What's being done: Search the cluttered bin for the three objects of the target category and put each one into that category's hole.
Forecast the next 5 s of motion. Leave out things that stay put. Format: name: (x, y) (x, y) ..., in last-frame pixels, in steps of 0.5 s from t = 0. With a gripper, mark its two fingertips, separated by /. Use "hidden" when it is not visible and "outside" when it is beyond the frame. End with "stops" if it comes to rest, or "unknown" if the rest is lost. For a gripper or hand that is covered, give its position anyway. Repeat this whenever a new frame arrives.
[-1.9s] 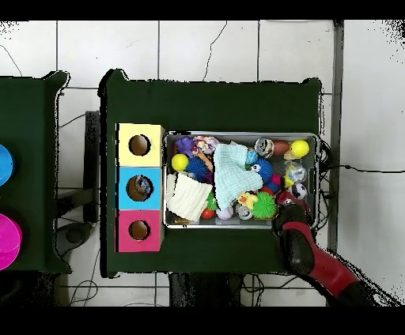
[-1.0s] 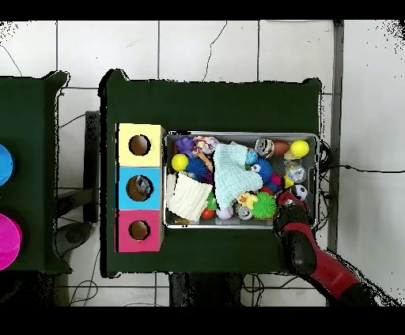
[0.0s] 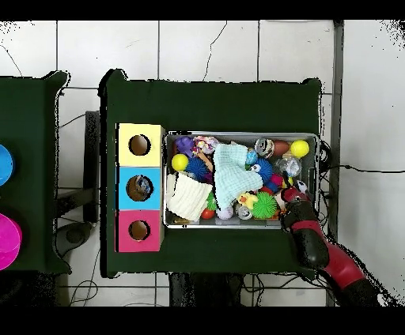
crumpled clear plastic bottle: (289, 167) (288, 166) (286, 166) (283, 165) (281, 165) (281, 165) (281, 165) stops
robot gripper: (285, 175)/(290, 181) (285, 174)/(290, 179) (284, 173)/(288, 178) (276, 172)/(281, 177) (274, 171)/(279, 176) (276, 172)/(282, 177) (280, 169)/(286, 174) (286, 158)/(292, 162) (289, 145)/(296, 148) (273, 143)/(286, 147) (275, 144)/(293, 147)

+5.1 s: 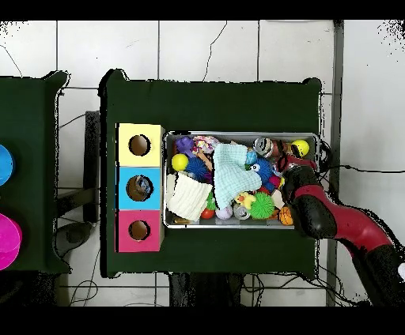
robot gripper: (276, 144)/(294, 147) (295, 148)/(302, 152) (266, 174)/(285, 172) (253, 186)/(273, 182) (263, 194)/(283, 190) (272, 197)/(290, 195) (263, 199)/(279, 197) (265, 194)/(281, 193) (268, 179)/(287, 178) (270, 166)/(289, 164) (273, 156)/(292, 155)

